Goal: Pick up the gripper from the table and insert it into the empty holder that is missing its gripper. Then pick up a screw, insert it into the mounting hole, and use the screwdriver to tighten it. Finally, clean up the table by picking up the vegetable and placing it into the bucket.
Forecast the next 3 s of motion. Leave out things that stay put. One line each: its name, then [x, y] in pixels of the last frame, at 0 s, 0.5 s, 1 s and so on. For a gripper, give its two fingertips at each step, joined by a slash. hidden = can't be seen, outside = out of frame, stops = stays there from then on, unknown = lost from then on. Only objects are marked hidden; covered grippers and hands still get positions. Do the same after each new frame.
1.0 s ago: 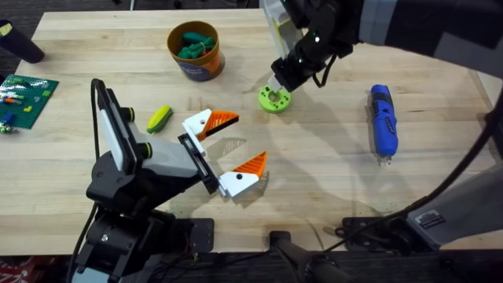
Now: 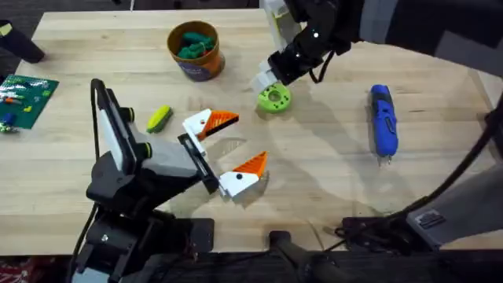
right gripper: [254, 85]/[260, 92] [255, 89]/[271, 97] [248, 84]/[268, 92] [250, 90]/[270, 95] [254, 94]/[272, 97] [262, 96]/[273, 98] [266, 96]/[274, 98]

